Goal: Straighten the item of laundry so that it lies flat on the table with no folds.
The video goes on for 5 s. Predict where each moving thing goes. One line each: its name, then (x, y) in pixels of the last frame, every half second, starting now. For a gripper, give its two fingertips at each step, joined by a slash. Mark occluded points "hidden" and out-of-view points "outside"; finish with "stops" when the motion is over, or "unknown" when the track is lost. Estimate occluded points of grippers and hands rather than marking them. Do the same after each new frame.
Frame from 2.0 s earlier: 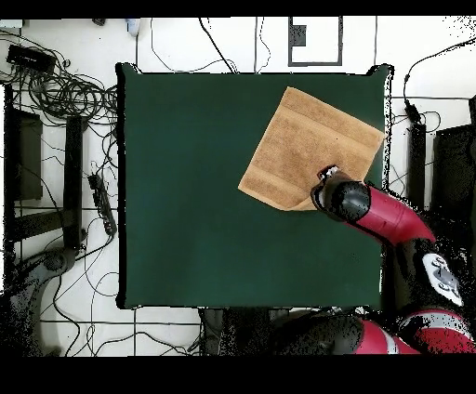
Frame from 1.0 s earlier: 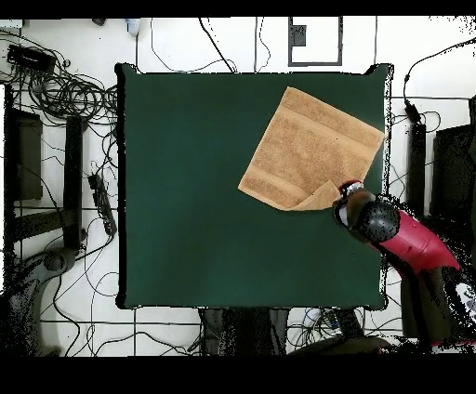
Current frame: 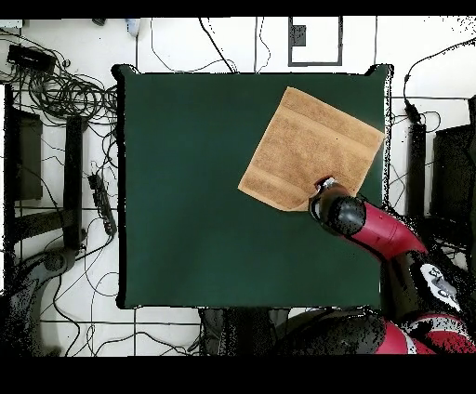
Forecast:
gripper: (328, 181)/(334, 193) (330, 180)/(336, 192) (336, 186)/(337, 187) (336, 187)/(336, 187) (340, 188)/(341, 188) (361, 189)/(361, 189) (381, 187)/(387, 201) (384, 191)/(390, 206) (375, 188)/(381, 202) (363, 180)/(370, 194) (385, 178)/(391, 191)

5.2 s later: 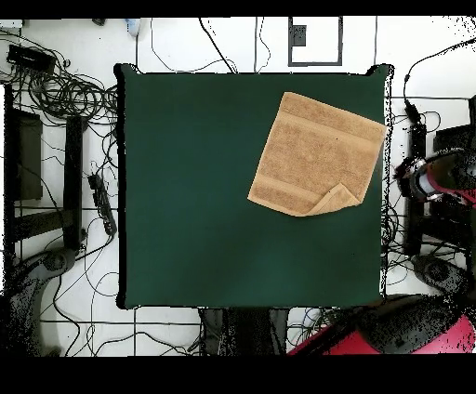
gripper: (409, 177)/(415, 190) (419, 174)/(426, 187) (420, 167)/(426, 180) (420, 152)/(426, 165) (410, 144)/(416, 158) (392, 135)/(398, 149) (361, 121)/(367, 133) (337, 123)/(344, 136) (326, 130)/(333, 143) (338, 153)/(342, 166) (348, 164)/(352, 177)

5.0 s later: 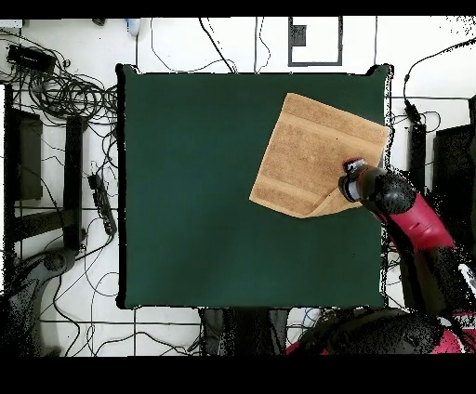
gripper: (348, 164)/(352, 177) (342, 165)/(347, 178) (329, 165)/(334, 178) (327, 171)/(332, 184) (329, 174)/(333, 186) (329, 174)/(333, 186) (327, 179)/(331, 192) (329, 193)/(333, 206) (339, 201)/(342, 214) (364, 195)/(367, 209) (398, 175)/(402, 189)

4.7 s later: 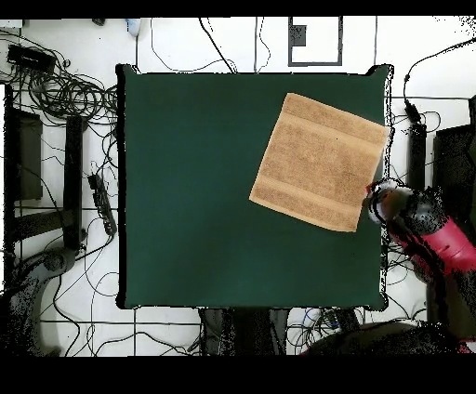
gripper: (372, 189)/(376, 202) (406, 173)/(411, 186) (422, 165)/(427, 179) (435, 156)/(440, 170) (449, 140)/(455, 156) (442, 130)/(449, 146) (418, 137)/(424, 152) (402, 137)/(408, 152) (380, 140)/(386, 155) (362, 155)/(368, 170) (363, 169)/(368, 183)

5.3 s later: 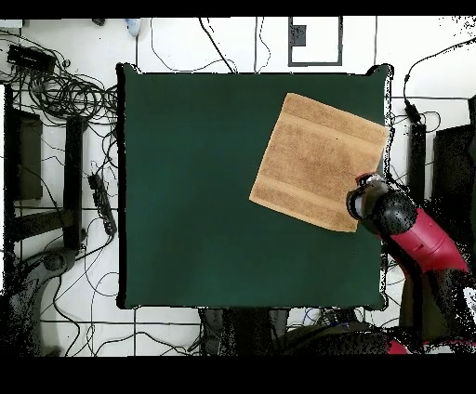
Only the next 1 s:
gripper: (370, 180)/(374, 194) (364, 187)/(368, 200) (360, 187)/(364, 200)

